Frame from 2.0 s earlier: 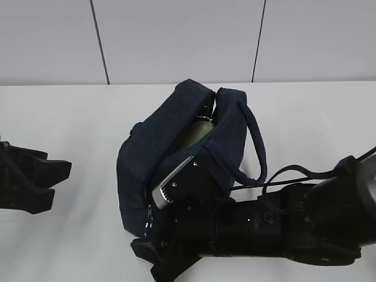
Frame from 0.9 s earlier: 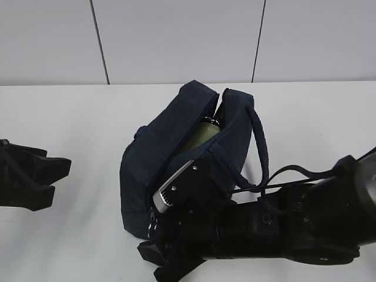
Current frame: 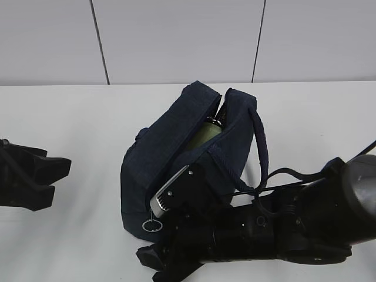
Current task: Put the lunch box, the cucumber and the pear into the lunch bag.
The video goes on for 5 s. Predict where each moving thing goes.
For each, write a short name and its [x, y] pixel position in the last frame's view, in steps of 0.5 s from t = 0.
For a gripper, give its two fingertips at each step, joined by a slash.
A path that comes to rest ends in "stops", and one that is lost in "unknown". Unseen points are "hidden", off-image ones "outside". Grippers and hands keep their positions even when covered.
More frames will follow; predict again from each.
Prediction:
dark blue lunch bag: [190, 166] [190, 166] [191, 166] [189, 165] [187, 164] [186, 163] [185, 161] [187, 161] [189, 162] [191, 164] [192, 165]
robot's right gripper: [140, 256]/[158, 233] [142, 257]/[160, 234] [148, 250]/[166, 227] [146, 247]/[162, 227] [145, 241]/[159, 224] [154, 230]/[154, 230] [148, 220]/[148, 220] [149, 211]/[149, 211] [161, 194]/[161, 194] [166, 222]/[166, 222] [170, 220]/[170, 220]

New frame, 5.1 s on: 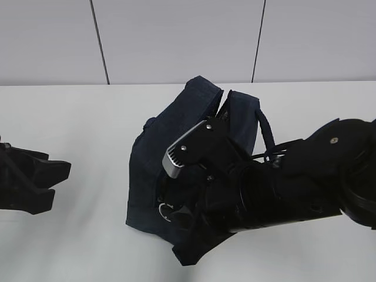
robot's left gripper: [55, 164]/[70, 170] [55, 163]/[69, 169] [55, 163]/[69, 169] [62, 173]/[76, 179] [113, 189]/[123, 203] [110, 200]/[117, 209] [110, 259]/[116, 271] outside [123, 195]/[130, 203] [127, 204]/[133, 217] [143, 210]/[148, 226]
robot's right gripper: [172, 215]/[172, 215] [176, 196]/[176, 196] [166, 214]/[166, 214] stops

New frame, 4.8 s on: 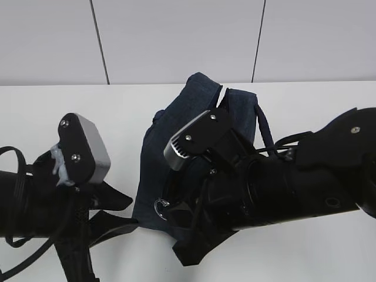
robot's left gripper: [137, 209]/[142, 225] [139, 191]/[146, 207] [120, 182]/[128, 195] [132, 192]/[139, 205] [112, 164]/[119, 169] [129, 171]/[133, 177] [132, 171]/[136, 178] [143, 194]/[150, 209] [145, 188]/[153, 201] [155, 197]/[156, 198] [155, 197]/[155, 197]
robot's right gripper: [166, 214]/[166, 214] [166, 213]/[166, 213] [166, 212]/[166, 212] [167, 212]/[167, 212] [167, 212]/[167, 212] [167, 212]/[167, 212] [167, 212]/[167, 212] [167, 212]/[167, 212] [167, 212]/[167, 212] [167, 212]/[167, 212] [173, 182]/[173, 182]

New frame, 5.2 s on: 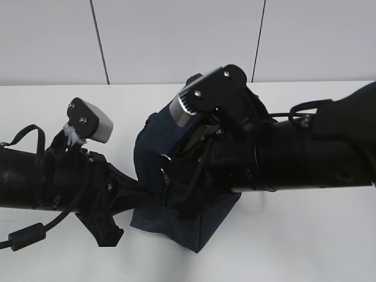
robot's left gripper: [155, 197]/[155, 197] [154, 197]/[155, 197] [156, 195]/[156, 195] [152, 206]/[152, 207] [152, 207]/[152, 207] [151, 206]/[151, 207] [149, 206]/[149, 207] [131, 187]/[142, 202] [74, 130]/[94, 144] [138, 167]/[151, 179] [88, 242]/[99, 255]
robot's right gripper: [169, 171]/[169, 171] [176, 112]/[176, 112] [189, 88]/[189, 88] [213, 68]/[213, 68] [235, 58]/[235, 58] [237, 85]/[237, 85] [237, 101]/[239, 102] [227, 29]/[245, 41] [210, 22]/[220, 37] [208, 21]/[213, 32] [209, 17]/[213, 25]

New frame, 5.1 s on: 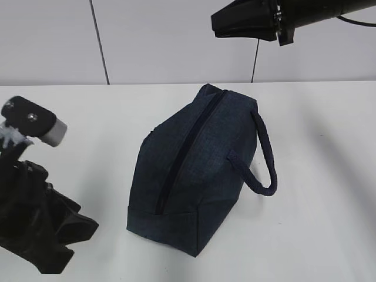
robot's left gripper: [83, 221]/[95, 234] [71, 200]/[83, 212] [71, 200]/[83, 212] [73, 189]/[84, 201] [74, 185]/[85, 196] [31, 185]/[43, 198] outside outside stops
robot's right gripper: [211, 19]/[214, 25] [217, 30]/[217, 30] outside outside [317, 60]/[317, 59] outside outside outside stops

